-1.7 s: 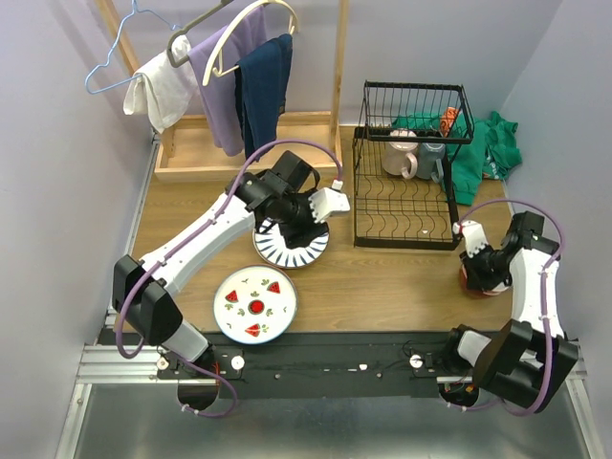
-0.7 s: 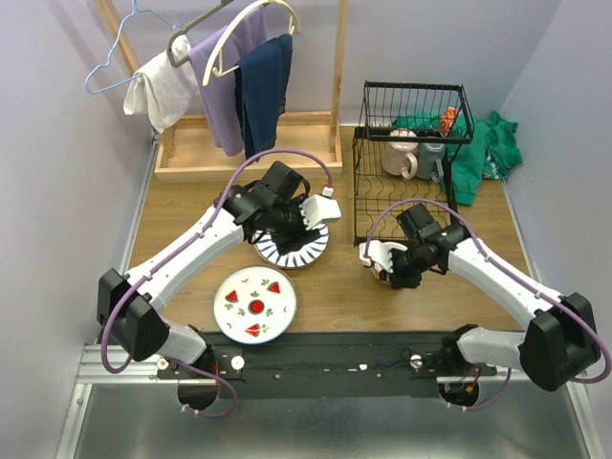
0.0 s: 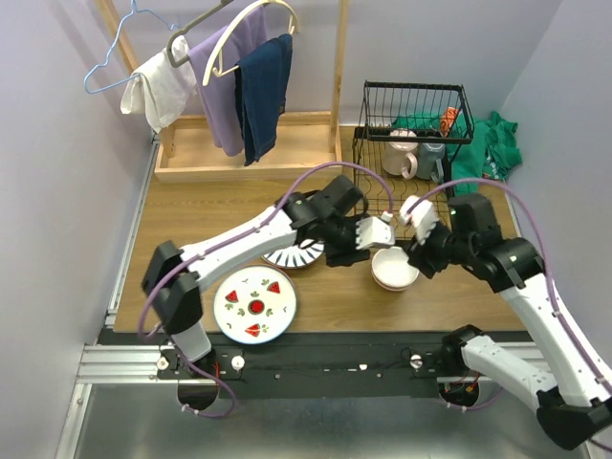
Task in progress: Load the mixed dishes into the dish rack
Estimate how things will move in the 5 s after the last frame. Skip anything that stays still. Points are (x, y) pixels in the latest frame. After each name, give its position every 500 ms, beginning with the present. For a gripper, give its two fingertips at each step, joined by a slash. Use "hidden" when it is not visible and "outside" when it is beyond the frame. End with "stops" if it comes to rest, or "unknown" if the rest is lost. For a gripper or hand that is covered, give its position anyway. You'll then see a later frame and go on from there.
orange bowl: (395, 268) (395, 268) (395, 268) (395, 266) (403, 246) (428, 194) (433, 204) (439, 215) (435, 216) stops
robot's left gripper: (350, 246)/(350, 266) (390, 269)/(389, 287) (399, 283)/(398, 298) (398, 290)/(398, 290) (408, 259)/(408, 259) (442, 198)/(442, 198) (451, 193)/(451, 193) (440, 202)/(440, 202) (428, 204)/(429, 203) (390, 211)/(402, 204) (389, 252)/(391, 273)
robot's right gripper: (409, 260)/(421, 242) (453, 207)/(485, 209) (453, 215)/(485, 219) (453, 219)/(484, 223) (459, 215)/(491, 220) (480, 207)/(515, 215) (497, 210)/(532, 218) (498, 212)/(532, 219) (497, 214)/(530, 220) (489, 212)/(523, 218) (475, 213)/(508, 216)

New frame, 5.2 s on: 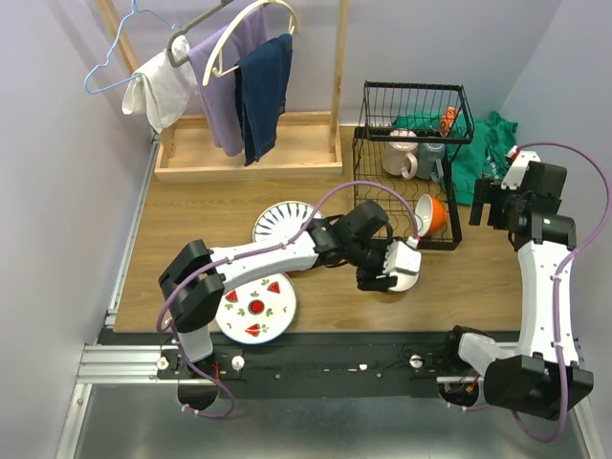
red patterned bowl: (395, 270) (395, 270) (393, 237) (393, 203) (404, 198) (412, 209) (408, 214) stops
robot's left gripper: (391, 268)/(387, 290) (398, 289)/(394, 301) (391, 282)/(391, 282) (393, 193)/(393, 193) (411, 191)/(411, 191) (406, 190)/(406, 190) (397, 199)/(397, 199) (400, 198)/(400, 198) (375, 205)/(384, 194) (340, 192)/(352, 191) (346, 215)/(358, 218)
robot's right gripper: (474, 213)/(511, 216) (476, 213)/(514, 215) (476, 214)/(513, 217) (476, 212)/(512, 215) (482, 218)/(518, 222) (487, 210)/(524, 213) (485, 214)/(520, 217) (484, 218)/(520, 221) (477, 218)/(511, 221) (457, 220)/(480, 222) (454, 217)/(467, 218)

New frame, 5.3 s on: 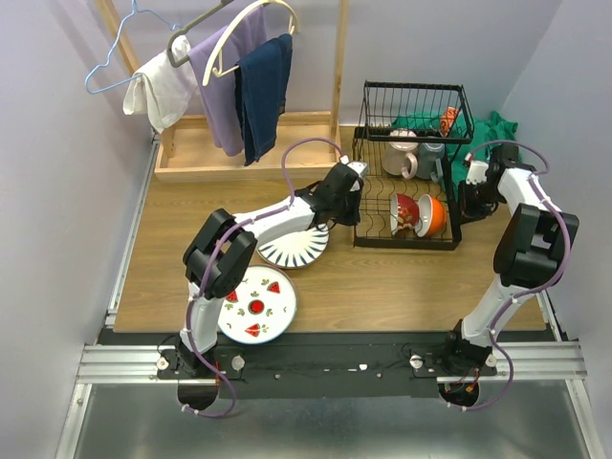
orange bowl: (430, 215) (428, 226) (430, 232) (430, 232) (430, 232) (430, 232) (430, 232) (430, 232) hidden (430, 232) (430, 232)
red patterned bowl: (404, 213) (402, 224) (404, 230) stops
watermelon pattern plate: (255, 304) (255, 304) (255, 304) (255, 304) (255, 304) (251, 302) (242, 295) (256, 267) (273, 249) (291, 219) (404, 101)
black wire dish rack: (412, 165) (409, 175) (410, 181) stops
cream mug: (400, 154) (398, 162) (398, 167) stops
grey-blue mug: (430, 157) (429, 167) (429, 172) (429, 172) (429, 172) hidden (429, 172) stops
robot's left gripper: (356, 220)/(356, 220) (354, 232)/(354, 232) (330, 238)/(345, 247) (227, 229)/(241, 240) (204, 280)/(217, 289) (216, 296)/(221, 299) (217, 269)/(217, 269) (232, 243)/(232, 243) (242, 235)/(242, 235) (209, 165)/(234, 183) (237, 166)/(256, 178)
robot's right gripper: (455, 223)/(458, 223) (453, 237)/(453, 237) (456, 235)/(471, 235) (459, 221)/(480, 214) (378, 197)/(394, 180) (324, 190)/(338, 176) (308, 211)/(316, 196) (288, 231)/(285, 217) (280, 240)/(279, 240) (305, 203)/(305, 202) (427, 105)/(429, 105)

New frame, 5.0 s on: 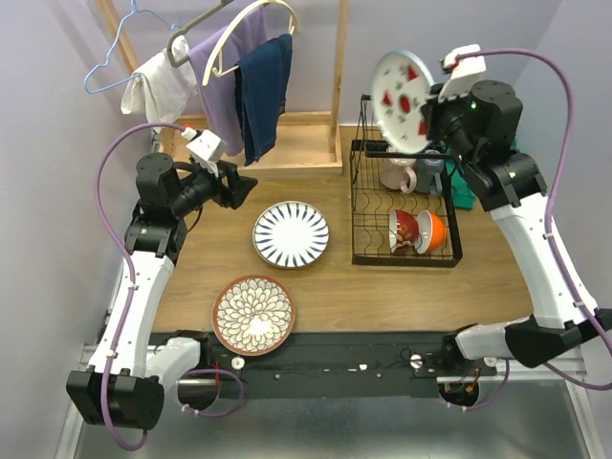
watermelon pattern plate: (404, 101) (437, 101) (456, 103) (454, 105) (452, 107) (454, 109) stops
brown-rimmed floral plate: (253, 316) (253, 316) (253, 316) (253, 316) (253, 316) (253, 316) (253, 316) (253, 316) (256, 320) (259, 319) (261, 301)
robot's left gripper: (237, 166)/(256, 178) (248, 177)/(266, 190) (249, 178)/(267, 191) (251, 177)/(269, 189) (250, 183)/(269, 197) (250, 229)/(264, 247) (246, 256)/(255, 275) (246, 274)/(247, 278) (248, 289)/(249, 292) (250, 295)/(250, 296) (254, 259)/(254, 259)
robot's right gripper: (428, 105)/(430, 105) (478, 96)/(480, 96) (479, 96)/(481, 96) (468, 106)/(470, 105) (458, 109)/(467, 108) (447, 107)/(481, 103) (460, 108)/(498, 102) (422, 130)/(451, 119) (359, 168)/(378, 156) (350, 176)/(368, 163) (316, 224)/(324, 206)

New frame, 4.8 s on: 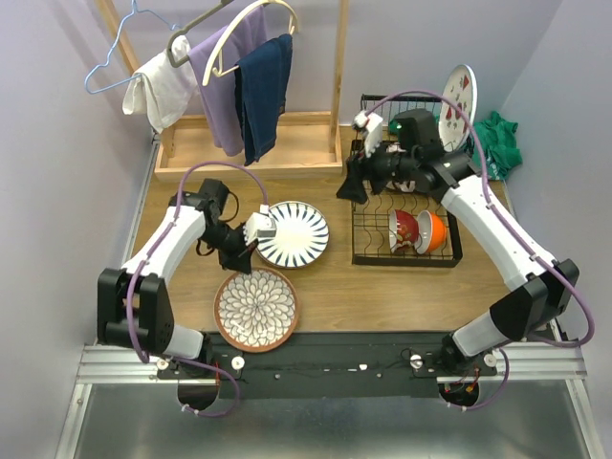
brown-rimmed floral plate: (256, 309) (267, 291) (273, 280) (280, 264) (311, 213) (383, 106) (434, 79) (440, 85) (435, 90) stops
robot's left gripper: (251, 272)/(251, 272) (257, 256)/(257, 256) (259, 246)/(259, 246) (262, 230)/(262, 230) (233, 165)/(254, 183) (234, 162)/(256, 176) (236, 165)/(257, 180) (237, 173)/(258, 187) stops
robot's right gripper: (337, 195)/(350, 179) (297, 237)/(301, 219) (289, 252)/(289, 236) (288, 241)/(288, 240) (318, 202)/(318, 202) (411, 100)/(411, 100) (465, 76)/(465, 76) (470, 84)/(470, 84) (462, 95)/(463, 95) (466, 96)/(466, 96) (462, 99)/(462, 99)

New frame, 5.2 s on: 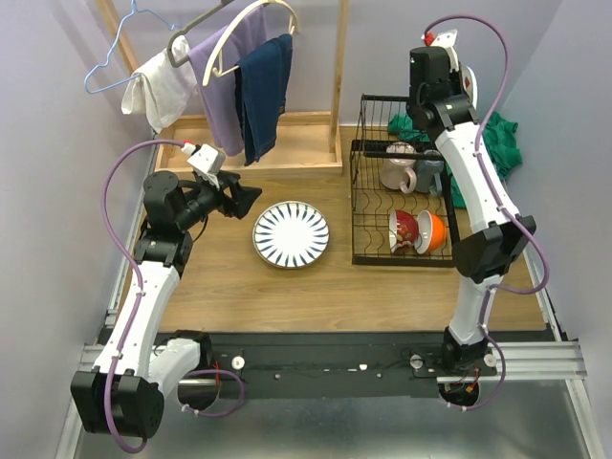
brown-rimmed floral plate: (441, 91) (444, 94) (434, 108) (435, 107) (431, 100) (427, 97) (427, 94) (438, 97) (446, 103) (446, 107) (444, 108)
robot's left gripper: (241, 175)/(261, 188) (241, 175)/(261, 187) (244, 177)/(263, 189) (244, 178)/(264, 190) (245, 177)/(264, 189) (246, 177)/(265, 189) (249, 176)/(267, 188) (250, 178)/(269, 189) (254, 180)/(272, 191) (260, 177)/(277, 188) (265, 176)/(282, 187)
robot's right gripper: (461, 102)/(461, 102) (455, 107)/(462, 106) (426, 129)/(446, 122) (438, 123)/(446, 120) (450, 108)/(450, 108) (442, 93)/(442, 93) (445, 98)/(445, 98) (462, 108)/(462, 108) (468, 119)/(468, 119) (466, 127)/(466, 127) (462, 128)/(462, 128)

